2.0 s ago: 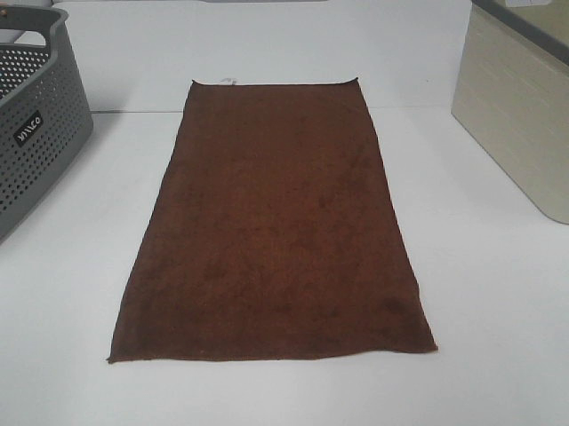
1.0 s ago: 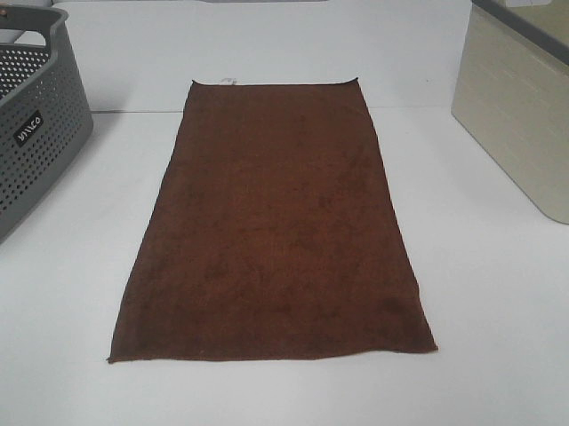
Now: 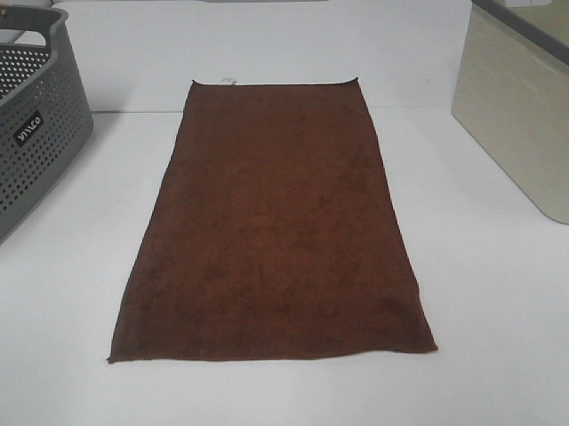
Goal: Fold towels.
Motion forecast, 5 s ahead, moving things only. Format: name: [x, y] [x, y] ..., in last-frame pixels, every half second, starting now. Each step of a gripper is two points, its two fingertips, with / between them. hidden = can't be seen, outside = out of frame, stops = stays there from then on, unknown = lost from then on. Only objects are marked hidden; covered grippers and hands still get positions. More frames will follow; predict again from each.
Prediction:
brown towel: [274, 235] [274, 235] [274, 235] [274, 235] [274, 235] [274, 235] [274, 235] [274, 235] [274, 235] [274, 234] [271, 278]
left gripper: outside outside outside outside outside [72, 264]/[12, 293] [116, 281]/[67, 310] [153, 290]/[113, 315] [166, 297]/[150, 308] [155, 300]/[150, 307] [120, 374]/[114, 382]
right gripper: outside outside outside outside outside [492, 286]/[567, 306] [439, 292]/[509, 312] [384, 297]/[446, 316] [378, 301]/[408, 312] [395, 304]/[404, 309] [428, 373]/[436, 379]

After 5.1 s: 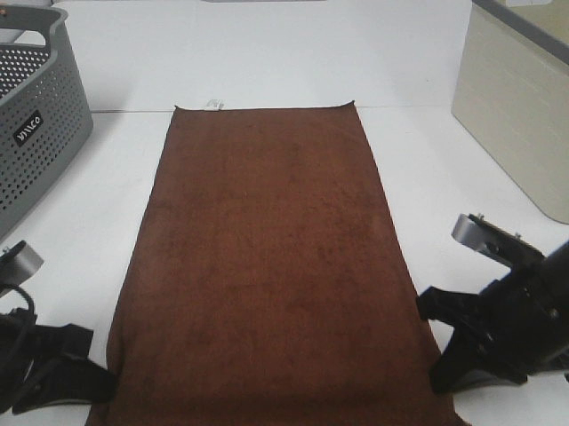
brown towel: [270, 284] [273, 278] [271, 222] [269, 190] [269, 164] [269, 169] stops
left gripper: [116, 384]/[109, 393] [114, 379]/[108, 389] [150, 233]/[144, 240] [173, 131]/[168, 137] [182, 95]/[177, 100] [195, 94]/[169, 109] [212, 94]/[164, 112] [206, 129]/[158, 153] [190, 179]/[133, 205] [188, 182]/[137, 204] [180, 199]/[155, 207]
right gripper: [433, 383]/[441, 389] [444, 376]/[452, 383] [395, 222]/[402, 227] [359, 133]/[366, 135] [357, 99]/[363, 100] [349, 107]/[380, 111] [345, 107]/[392, 114] [349, 134]/[400, 147] [358, 164]/[413, 182] [351, 180]/[401, 197] [356, 195]/[383, 199]

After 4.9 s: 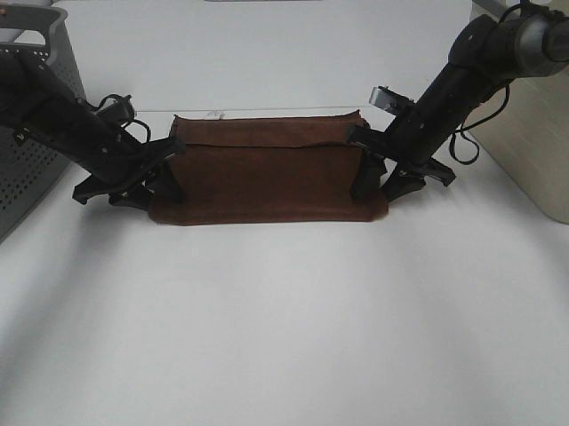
brown towel: [269, 172] [268, 176] [254, 217] [251, 191] [249, 162] [251, 169] [253, 177] [253, 177] [220, 176] [242, 162] [256, 167]
left gripper: [182, 198]/[155, 206] [163, 208]/[154, 211] [131, 256]/[123, 259] [133, 198]/[127, 202] [137, 132]/[129, 138] [152, 147]/[121, 159] [166, 162]/[113, 181] [161, 178]/[143, 184] [127, 158]/[118, 162] [211, 100]/[200, 103] [253, 83]/[223, 97]
right gripper: [354, 194]/[383, 199] [372, 202]/[381, 200] [371, 246]/[379, 244] [368, 196]/[375, 195] [361, 146]/[370, 146] [352, 145]/[385, 146] [343, 145]/[399, 147] [344, 147]/[399, 150] [348, 130]/[405, 132] [356, 110]/[418, 113] [342, 102]/[403, 113]

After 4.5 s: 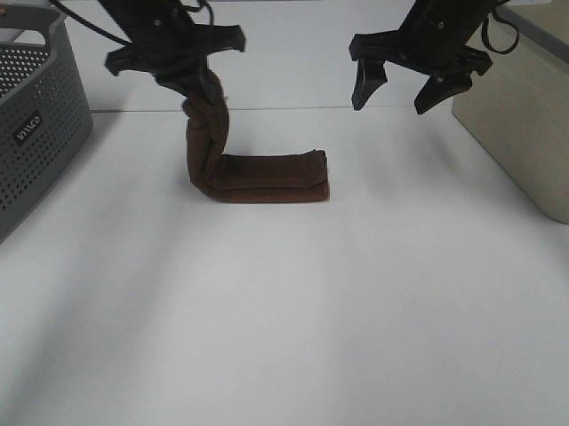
brown towel: [244, 161] [257, 168] [269, 174] [269, 174] [274, 174] [279, 174] stops
left gripper: [216, 96]/[205, 99] [256, 82]/[224, 97] [284, 69]/[235, 93] [237, 62]/[188, 82] [228, 59]/[180, 78] [200, 41]/[145, 51] [162, 16]/[99, 15] outside outside outside outside
right gripper: [357, 108]/[419, 112] [341, 102]/[402, 113] [320, 99]/[378, 118] [266, 119]/[309, 148] [272, 143]/[317, 167] [305, 129]/[357, 149] [342, 105]/[405, 121] outside outside outside outside

